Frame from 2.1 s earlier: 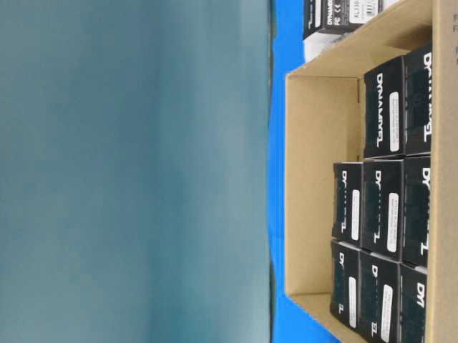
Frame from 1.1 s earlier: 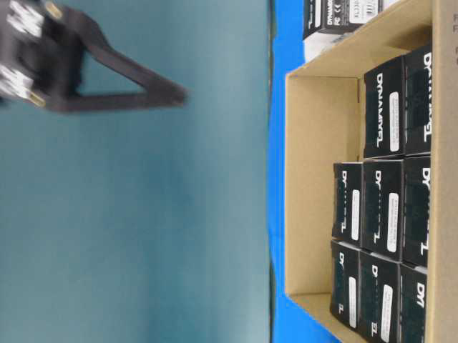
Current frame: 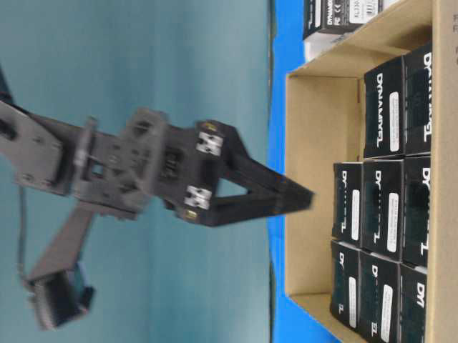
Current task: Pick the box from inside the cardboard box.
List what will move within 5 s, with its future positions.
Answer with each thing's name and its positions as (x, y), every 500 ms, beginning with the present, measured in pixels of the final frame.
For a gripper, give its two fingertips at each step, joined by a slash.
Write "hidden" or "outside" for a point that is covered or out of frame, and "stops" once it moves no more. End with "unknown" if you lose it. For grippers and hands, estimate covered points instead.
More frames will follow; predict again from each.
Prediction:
black Dynamixel box: (371, 201) (371, 201) (371, 201) (371, 201) (371, 200) (369, 198) (367, 198) (356, 191) (350, 188) stops
black robot gripper: (313, 199)/(307, 198) (351, 212)/(345, 210) (351, 217)/(345, 215) (351, 223)/(346, 220) (363, 210)/(356, 207) (367, 190)/(360, 189) (364, 211)/(357, 208) (367, 199)/(360, 197) (367, 193)/(359, 191) (382, 196)/(364, 191) (388, 196)/(368, 191)

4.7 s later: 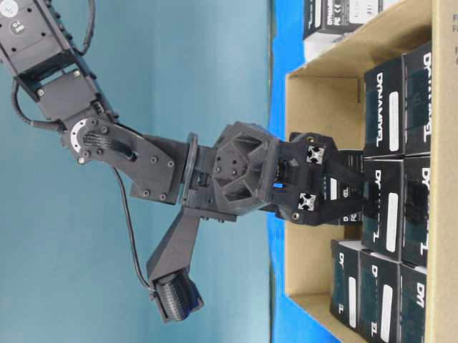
black Dynamixel box: (352, 188) (353, 189) (284, 155) (172, 94) hidden hidden hidden hidden hidden hidden hidden
black robot gripper: (389, 197)/(366, 191) (387, 196)/(369, 191) (312, 161)/(299, 159) (190, 99)/(185, 102) outside outside outside outside outside outside outside

